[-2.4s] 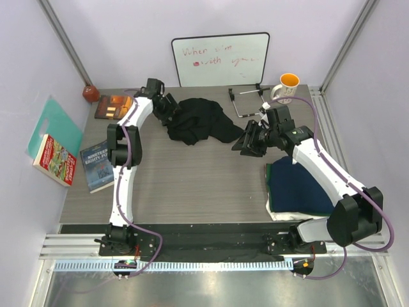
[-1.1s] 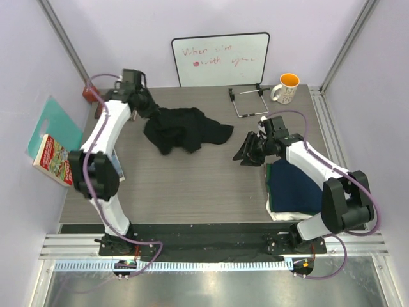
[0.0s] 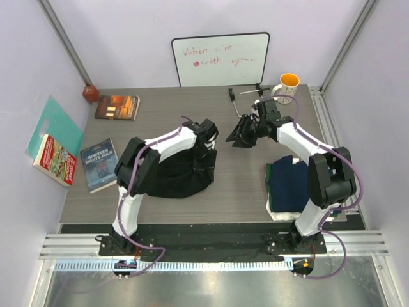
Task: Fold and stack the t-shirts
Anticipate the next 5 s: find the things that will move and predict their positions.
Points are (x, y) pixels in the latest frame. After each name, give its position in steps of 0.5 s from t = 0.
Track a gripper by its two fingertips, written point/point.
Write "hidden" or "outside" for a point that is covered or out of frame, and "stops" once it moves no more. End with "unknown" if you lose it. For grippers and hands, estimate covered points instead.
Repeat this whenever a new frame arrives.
black floral t-shirt: (178, 173) (177, 170) (177, 169) (177, 169) (180, 147) (194, 150) (203, 164) stops
robot's left gripper: (206, 180)/(213, 180) (171, 146)/(184, 142) (156, 160)/(169, 155) (168, 157)/(168, 157) (191, 101)/(191, 101) (229, 135)/(229, 135) (213, 169)/(222, 167) (192, 159)/(202, 156) (177, 156)/(187, 152) (172, 153)/(182, 149) (165, 150)/(175, 145)
robot's right gripper: (227, 140)/(233, 145) (219, 131)/(225, 135) (190, 129)/(197, 132) (196, 138)/(203, 141) (203, 134)/(209, 137) (236, 118)/(242, 123) (237, 123)/(243, 129) (230, 134)/(236, 139) (214, 147)/(221, 150) (209, 146)/(216, 149) (207, 147)/(214, 150)

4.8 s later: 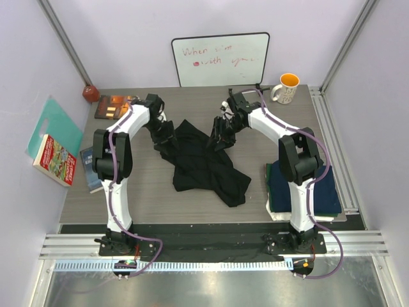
black floral t-shirt: (203, 164) (203, 164) (203, 164) (203, 164) (197, 157) (181, 139) (166, 126) (175, 139) (186, 169) stops
robot's left gripper: (168, 153)/(178, 148) (165, 151)/(175, 146) (166, 157)/(176, 152) (173, 153)/(173, 153) (169, 120)/(169, 120) (163, 83)/(163, 83) (152, 55)/(152, 55) (154, 33)/(154, 33) (164, 54)/(164, 53) (154, 161)/(164, 152) (154, 168)/(165, 161)
robot's right gripper: (208, 147)/(215, 150) (205, 148)/(212, 151) (204, 148)/(211, 151) (204, 148)/(211, 151) (205, 147)/(213, 150) (226, 129)/(233, 134) (228, 125)/(235, 130) (227, 126)/(233, 130) (225, 130)/(231, 135) (218, 142)/(224, 146) (217, 142)/(223, 146)

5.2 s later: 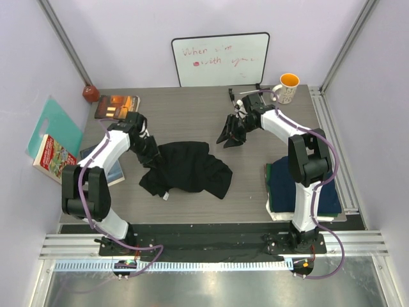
black floral t-shirt: (186, 169) (173, 129) (179, 121) (196, 143) (205, 164) (210, 178) stops
robot's left gripper: (158, 167)/(164, 164) (162, 95)/(162, 95) (172, 46)/(172, 46) (202, 81)/(202, 81) (240, 167)/(240, 167) (247, 193)/(252, 192) (166, 140)/(174, 134) (155, 146)/(162, 140) (151, 151)/(157, 145) (150, 155)/(156, 149) (150, 160)/(156, 154)
robot's right gripper: (217, 143)/(224, 147) (218, 144)/(224, 147) (216, 138)/(222, 142) (221, 139)/(227, 143) (246, 120)/(254, 125) (253, 122)/(260, 128) (224, 130)/(232, 134) (193, 155)/(202, 156) (191, 158)/(200, 159) (186, 162)/(193, 163) (189, 164)/(189, 164)

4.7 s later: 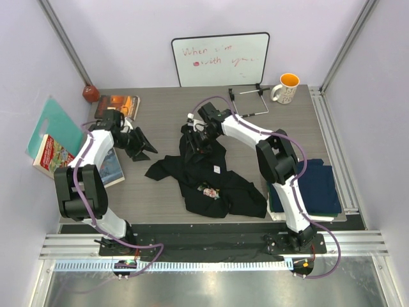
black floral t-shirt: (210, 178) (210, 178) (202, 164) (214, 151) (242, 148) (247, 166) (247, 166) (247, 166) (247, 166) (244, 165) (229, 156)
robot's left gripper: (150, 158)/(156, 152) (149, 161)/(155, 155) (150, 148)/(155, 141) (150, 147)/(156, 140) (151, 152)/(156, 146) (160, 145)/(166, 138) (195, 134)/(202, 129) (191, 128)/(198, 123) (194, 128)/(201, 123) (197, 125)/(197, 125) (153, 98)/(153, 98)
robot's right gripper: (186, 163)/(193, 163) (189, 163)/(189, 163) (193, 99)/(193, 99) (230, 79)/(230, 79) (305, 85)/(305, 85) (299, 143)/(299, 143) (297, 149)/(297, 149) (294, 145)/(294, 145) (294, 143)/(294, 143) (292, 142)/(292, 142) (296, 128)/(296, 128)

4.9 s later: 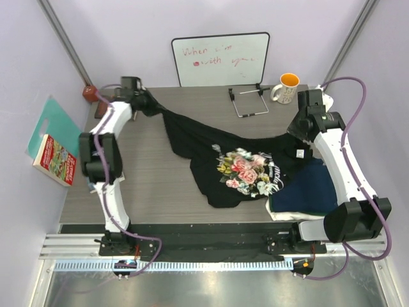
black floral t-shirt: (235, 160) (210, 143) (212, 153) (212, 153) (212, 153) (212, 153) (212, 153) (212, 153) (216, 149) (219, 142) (212, 152)
robot's left gripper: (166, 109)/(166, 109) (133, 97)/(133, 97) (139, 129)/(139, 129) (137, 125)/(137, 125) (128, 129)/(128, 129) (129, 131)/(129, 131) (130, 132)/(130, 132) (134, 132)/(134, 132) (137, 126)/(137, 126) (142, 106)/(142, 106) (141, 113)/(141, 113)
robot's right gripper: (294, 133)/(294, 133) (285, 124)/(285, 124) (260, 162)/(260, 162) (274, 137)/(282, 141) (270, 141)/(278, 144) (267, 134)/(277, 139) (264, 135)/(266, 136) (264, 132)/(264, 132) (272, 100)/(272, 100) (275, 83)/(275, 83) (261, 153)/(261, 153)

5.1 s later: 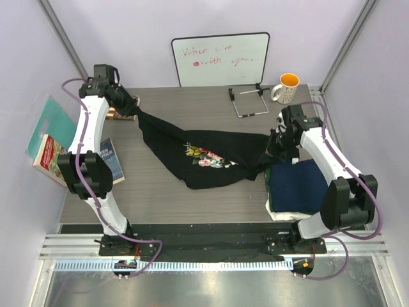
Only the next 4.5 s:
black floral t-shirt: (211, 154) (211, 154) (211, 154) (211, 154) (211, 154) (212, 153) (216, 141) (213, 113) (211, 101) (195, 129)
robot's left gripper: (141, 111)/(141, 111) (141, 110)/(141, 110) (142, 114)/(142, 114) (144, 117)/(144, 117) (145, 117)/(145, 117) (146, 118)/(146, 118) (142, 100)/(142, 100) (120, 68)/(120, 68) (87, 67)/(87, 67) (60, 69)/(60, 69)
robot's right gripper: (260, 161)/(260, 161) (265, 156)/(273, 159) (260, 151)/(268, 154) (258, 147)/(267, 150) (262, 149)/(262, 149) (262, 141)/(262, 141) (263, 104)/(263, 104) (287, 51)/(287, 51) (321, 31)/(321, 31) (308, 63)/(308, 63)

